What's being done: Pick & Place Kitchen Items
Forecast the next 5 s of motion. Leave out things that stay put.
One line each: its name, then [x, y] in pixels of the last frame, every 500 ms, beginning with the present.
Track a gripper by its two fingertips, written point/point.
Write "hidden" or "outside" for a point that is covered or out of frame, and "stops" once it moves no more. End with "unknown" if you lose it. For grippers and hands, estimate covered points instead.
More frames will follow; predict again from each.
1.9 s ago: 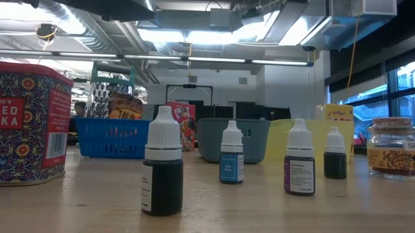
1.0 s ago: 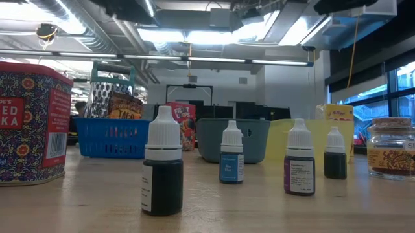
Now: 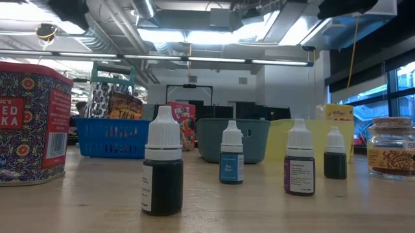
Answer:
robot's left gripper: [85, 29]/[79, 19] [53, 65]/[38, 56] [34, 73]/[17, 66] [31, 74]/[14, 70] [8, 101]/outside outside outside [2, 159]/outside [19, 153]/[3, 157] [17, 154]/[2, 157] [15, 154]/[7, 156]
robot's right gripper: [321, 9]/[319, 17] [320, 8]/[318, 16] [324, 8]/[320, 18] [324, 9]/[320, 18] [322, 8]/[319, 17] outside/[317, 11] outside/[315, 8] outside/[316, 8] outside/[316, 8] outside/[315, 7] outside/[316, 5]

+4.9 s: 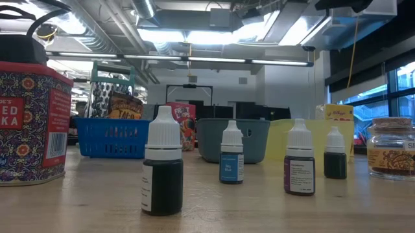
robot's left gripper: [15, 154]/[7, 156] [4, 150]/outside [49, 64]/[43, 60] outside outside [225, 86]/[225, 84] [217, 119]/[217, 119] [224, 131]/[224, 131] [225, 144]/[225, 144] stops
robot's right gripper: outside/[317, 7] outside outside outside outside outside outside outside outside outside outside

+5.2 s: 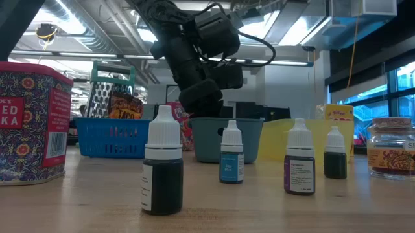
robot's left gripper: [226, 146]/[226, 146] [226, 145]/[226, 146] [226, 144]/[227, 145] [224, 112]/[224, 110] [224, 70]/[223, 65] [223, 60]/[220, 52] [222, 60]/[221, 52] [222, 60]/[221, 52] [223, 62]/[222, 55] [225, 60]/[223, 54] [235, 51]/[235, 44]
robot's right gripper: outside outside outside outside outside/[314, 6] outside outside outside outside outside outside

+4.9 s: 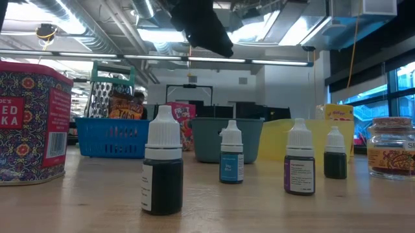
robot's left gripper: [232, 53]/[232, 46] [237, 50]/[238, 44] [212, 88]/[211, 88] [212, 79]/[210, 75] [198, 70]/[195, 63] [194, 64]/[191, 57] [193, 65]/[190, 57] [192, 65]/[188, 58] [192, 65]/[189, 58] [191, 63]/[187, 56] [189, 62]/[185, 54]
robot's right gripper: outside outside/[324, 1] [321, 24]/[311, 21] [328, 37]/[319, 32] [356, 52]/[345, 49] [359, 54]/[344, 56] [341, 68]/[333, 70] [335, 68]/[330, 69] [333, 72]/[330, 71] [330, 86]/[326, 80] [338, 87]/[333, 81]

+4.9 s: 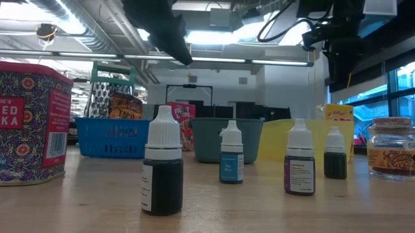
robot's left gripper: [190, 62]/[185, 55] [189, 58]/[184, 49] [193, 55]/[189, 45] [193, 55]/[188, 45] [193, 55]/[188, 45] [191, 55]/[186, 46] [190, 54]/[184, 44] stops
robot's right gripper: [338, 87]/[332, 81] [338, 88]/[333, 81] [350, 87]/[333, 78] [349, 89]/[331, 85] [342, 91]/[324, 90] [336, 91]/[319, 92] [336, 92]/[319, 93] [345, 100]/[326, 103] [341, 111]/[321, 110] [336, 119]/[318, 116] [336, 118]/[320, 117]

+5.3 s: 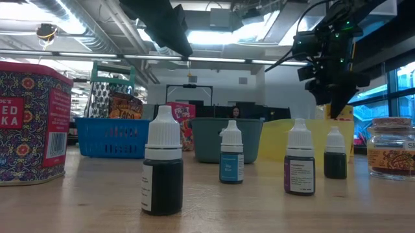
yellow Corn Pops cereal box: [335, 133] [333, 131] [332, 119] [329, 91] [314, 82] [296, 77] [286, 81] [283, 95] [279, 109] [279, 114] [279, 115]
robot's left gripper: [190, 54]/[184, 43] [190, 54]/[184, 43] [190, 54]/[184, 44] [190, 54]/[184, 44] [190, 54]/[184, 44] [184, 64]/[178, 55] [184, 63]/[178, 54] [172, 54]/[161, 43] [167, 49]/[156, 38] [165, 46]/[154, 35] [165, 46]/[154, 34]
robot's right gripper: [332, 118]/[320, 117] [330, 118]/[322, 117] [335, 116]/[329, 115] [329, 80]/[324, 82] [310, 66]/[303, 68] [294, 66]/[287, 68] [283, 73]/[275, 75] [281, 95]/[274, 97] [277, 95]/[271, 98] [277, 101]/[270, 103] [276, 102]/[270, 103]

